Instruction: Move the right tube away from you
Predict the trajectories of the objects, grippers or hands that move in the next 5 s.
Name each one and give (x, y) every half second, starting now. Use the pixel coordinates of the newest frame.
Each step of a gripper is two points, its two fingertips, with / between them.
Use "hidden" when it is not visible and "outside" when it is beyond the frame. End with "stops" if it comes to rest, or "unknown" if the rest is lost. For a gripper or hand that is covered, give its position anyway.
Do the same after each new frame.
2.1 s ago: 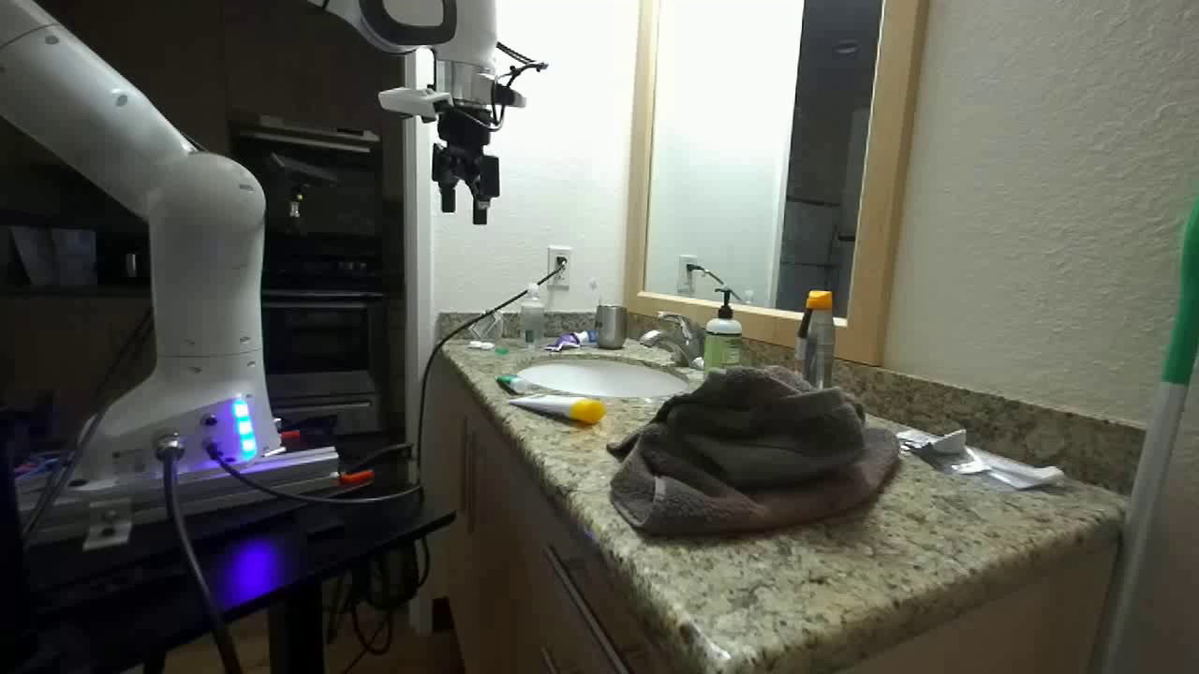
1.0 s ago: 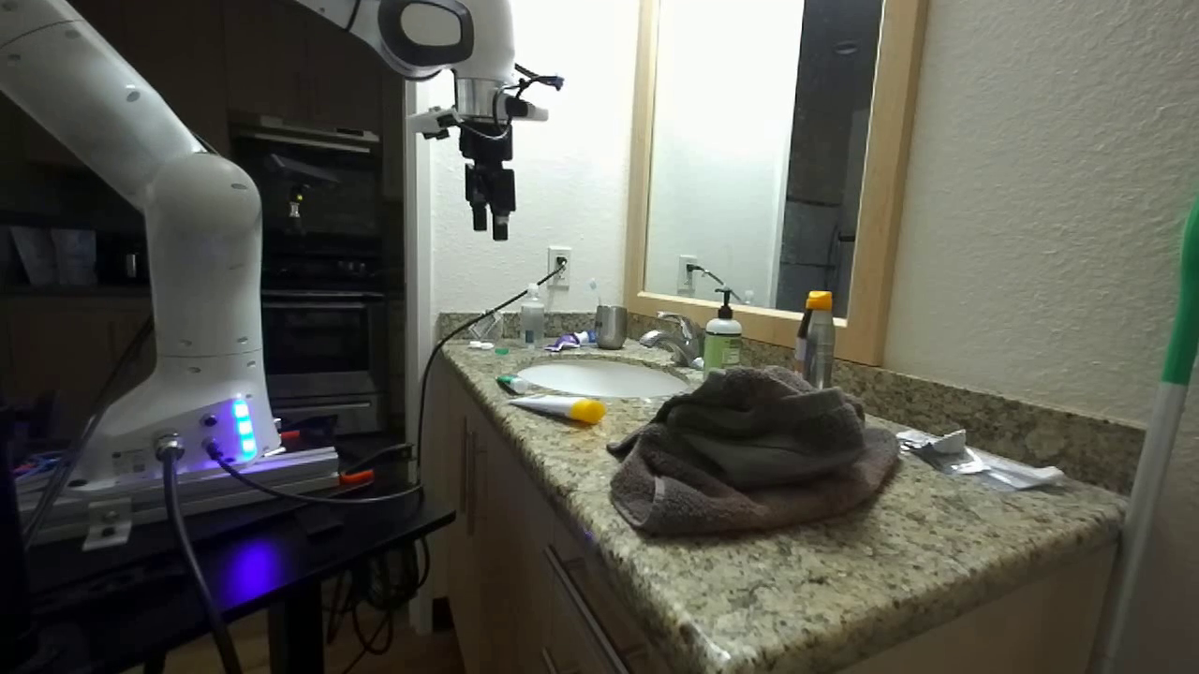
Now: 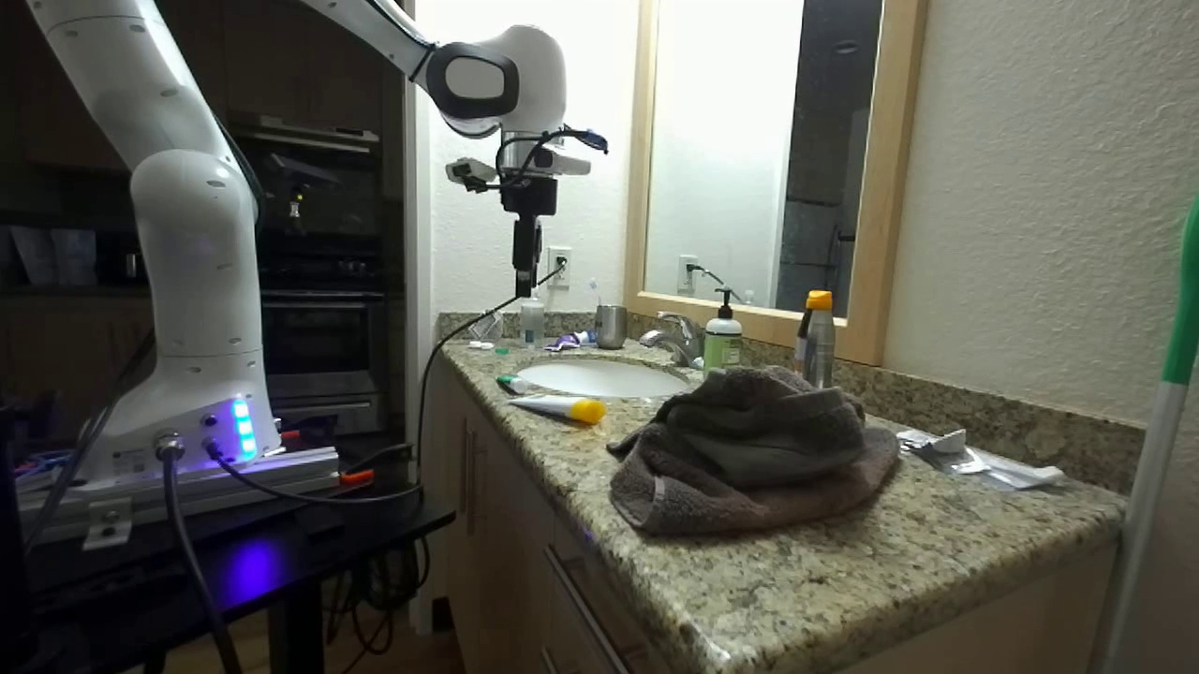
gripper: (527, 297)/(530, 288) (520, 315)/(538, 307) (520, 314)/(539, 306) (507, 322)/(534, 316) (499, 325)/(528, 320) (534, 376)/(573, 368) (539, 380)/(578, 373) (540, 390)/(580, 384) (542, 390)/(582, 383) (544, 405)/(585, 399) (546, 406)/(586, 399)

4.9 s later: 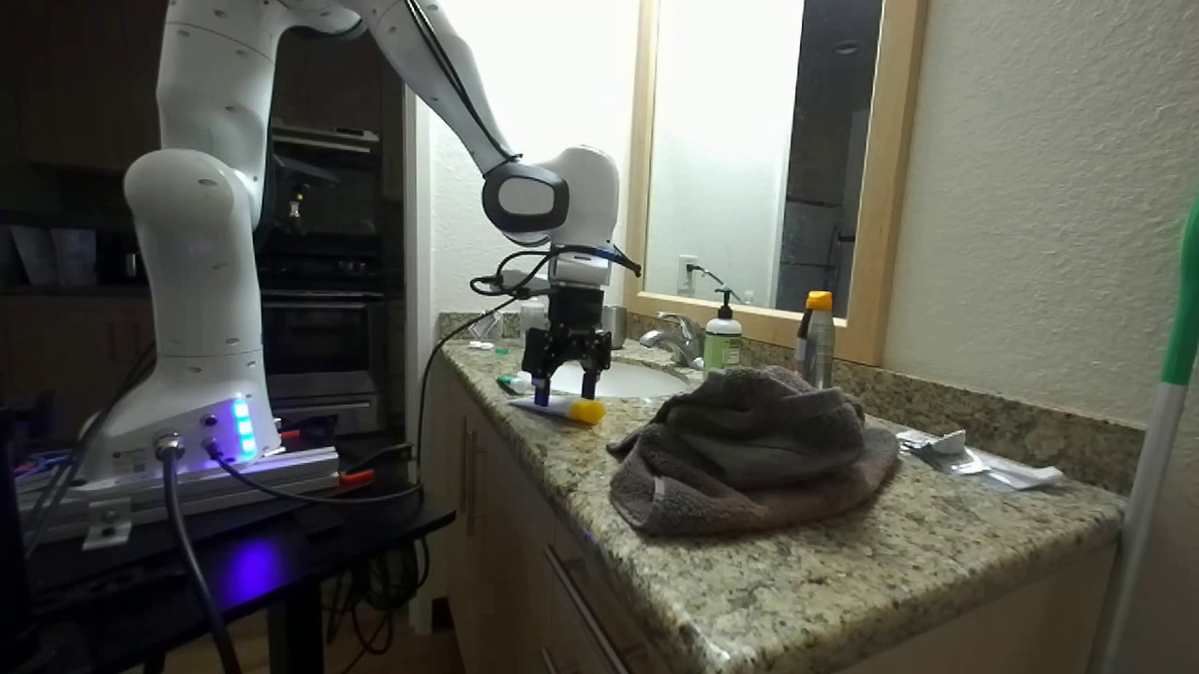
white tube with yellow cap: (560, 408) (560, 408) (560, 408) (566, 399) (585, 371) (603, 343) (621, 324) (643, 327) (700, 344) (717, 373) hidden
gripper: (545, 406)/(586, 399) (545, 406)/(586, 399) (544, 408)/(585, 402) (554, 413)/(580, 408) (563, 410)/(577, 408) (599, 362)/(609, 361) (623, 329)/(632, 328) (651, 331)/(662, 330) (713, 347)/(726, 345) (718, 370)/(730, 369) (726, 398)/(742, 398)

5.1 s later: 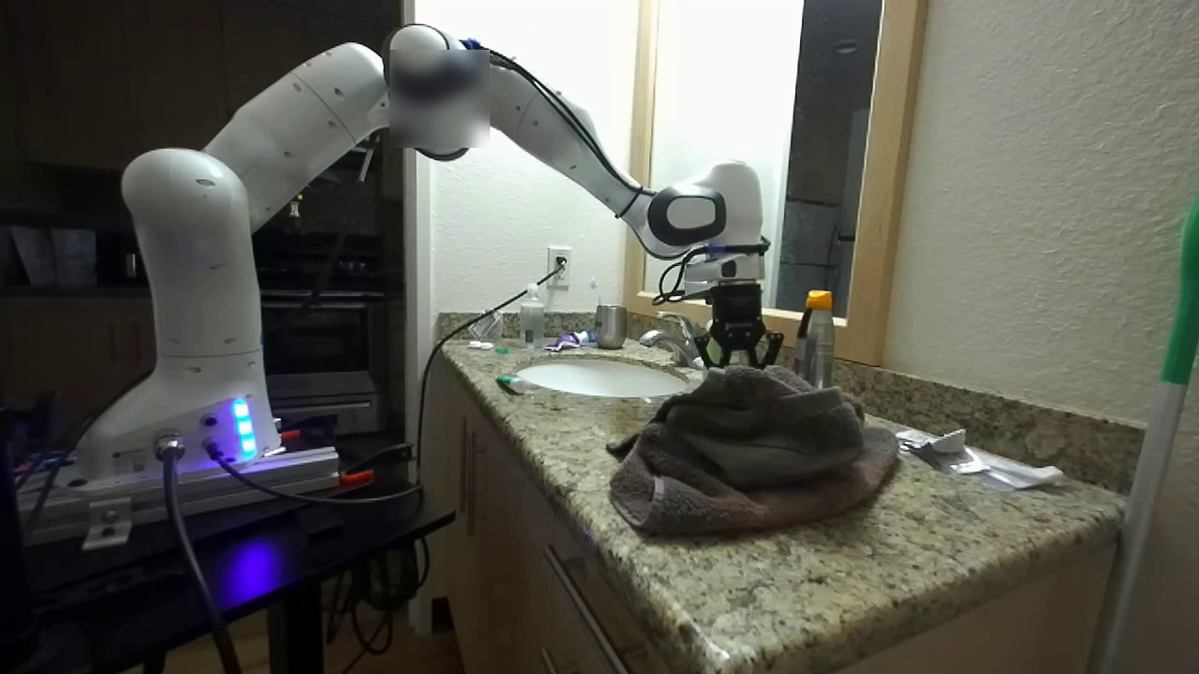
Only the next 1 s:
gripper: (728, 398)/(751, 397) (717, 377)/(767, 373) (687, 315)/(740, 314)

